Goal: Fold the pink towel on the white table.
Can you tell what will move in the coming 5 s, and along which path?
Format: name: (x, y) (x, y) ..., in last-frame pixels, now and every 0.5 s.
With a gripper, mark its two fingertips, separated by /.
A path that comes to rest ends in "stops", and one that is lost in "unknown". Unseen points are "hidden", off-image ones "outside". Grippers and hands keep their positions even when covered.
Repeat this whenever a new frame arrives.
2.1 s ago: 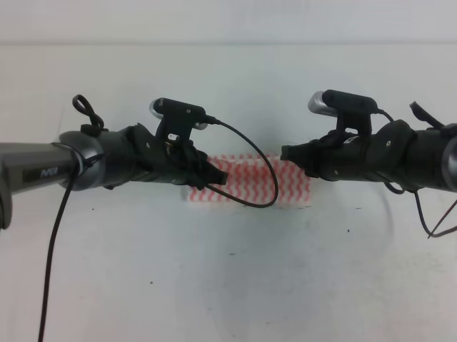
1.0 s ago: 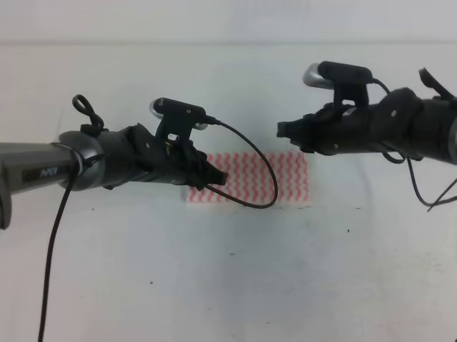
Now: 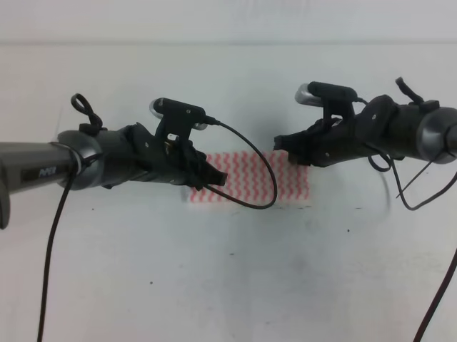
left gripper: (201, 189)/(206, 180) (198, 178)/(203, 170) (197, 172)/(202, 165) (197, 173)/(202, 166) (198, 173)/(203, 166) (202, 191)/(207, 184) (207, 198)/(213, 192) (215, 191)/(220, 184) (214, 203)/(219, 195) (204, 198)/(209, 191) (194, 200)/(199, 193)
right gripper: (296, 165)/(289, 158) (304, 150)/(296, 143) (309, 150)/(303, 143) (310, 166)/(308, 158) (309, 172)/(307, 163) (312, 173)/(310, 165) stops

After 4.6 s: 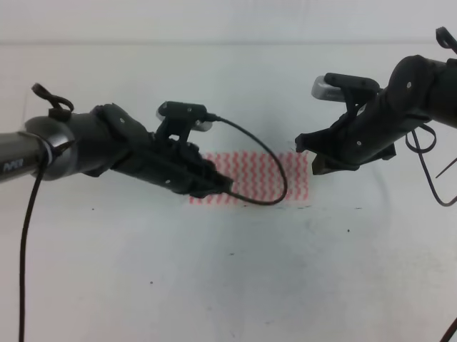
left gripper: (202, 197)/(207, 190) (192, 201)/(198, 194) (191, 198)/(197, 191) (193, 193)/(199, 186) (195, 189)/(201, 183) (196, 191)/(202, 185) stops
right gripper: (314, 174)/(313, 166) (314, 174)/(312, 167) (310, 170)/(308, 162) (305, 164)/(304, 156) (301, 161)/(299, 153) (296, 166)/(295, 158) (292, 171)/(291, 164) (291, 173)/(290, 166) (289, 174)/(288, 167) (289, 175)/(288, 168) (293, 173)/(291, 168)

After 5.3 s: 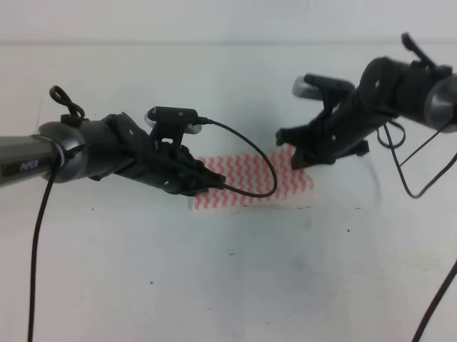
pink zigzag towel: (251, 180) (248, 177) (246, 177) (244, 177) (243, 177) (242, 178) (237, 179) (236, 179) (234, 180) stops
right gripper: (293, 169)/(292, 165) (278, 157)/(276, 152) (274, 156)/(272, 152) (270, 156)/(269, 152) (267, 156)/(266, 151) (259, 157)/(258, 153) (246, 160)/(245, 156) (241, 160)/(240, 156) (236, 160)/(235, 155) (233, 162)/(232, 157) (229, 165)/(228, 160)

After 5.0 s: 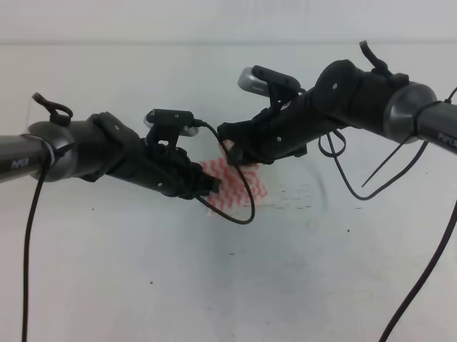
left gripper: (204, 194)/(208, 188) (204, 194)/(208, 188) (204, 194)/(208, 188) (196, 192)/(200, 187) (191, 196)/(195, 190) (200, 202)/(203, 197) (214, 196)/(217, 190) (216, 196)/(219, 191) (214, 199)/(217, 194) stops

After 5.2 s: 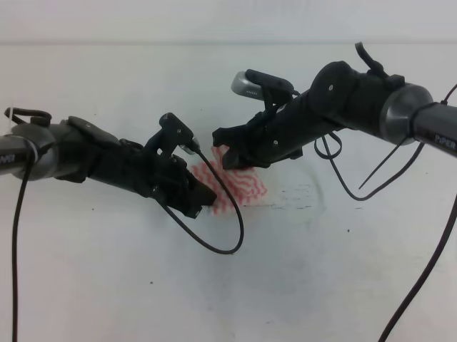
right gripper: (224, 169)/(223, 165) (224, 169)/(222, 165) (221, 167)/(219, 163) (218, 167)/(216, 159) (231, 186)/(228, 177) (229, 192)/(227, 184) (238, 199)/(234, 190) (234, 187)/(230, 177) (226, 188)/(223, 179) (214, 199)/(211, 190) (226, 199)/(221, 190)

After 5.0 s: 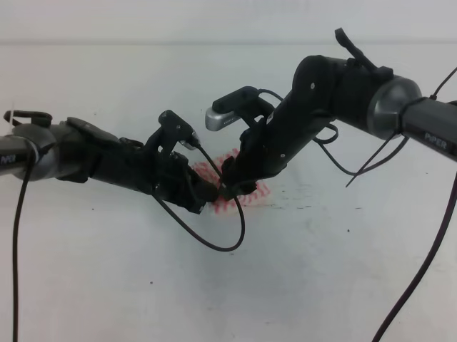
left gripper: (216, 198)/(218, 192) (216, 198)/(219, 192) (216, 198)/(219, 192) (215, 199)/(218, 193) (216, 201)/(219, 195) (217, 204)/(220, 198) (218, 205)/(221, 199) (216, 205)/(219, 199) (204, 187)/(206, 182) (192, 177)/(196, 171) (179, 162)/(183, 156)
right gripper: (226, 199)/(221, 190) (224, 197)/(219, 188) (221, 201)/(217, 193) (217, 202)/(214, 194) (212, 194)/(208, 186) (206, 186)/(203, 178) (204, 183)/(200, 176) (202, 195)/(199, 187) (206, 207)/(201, 197) (209, 182)/(204, 173) (221, 177)/(216, 169)

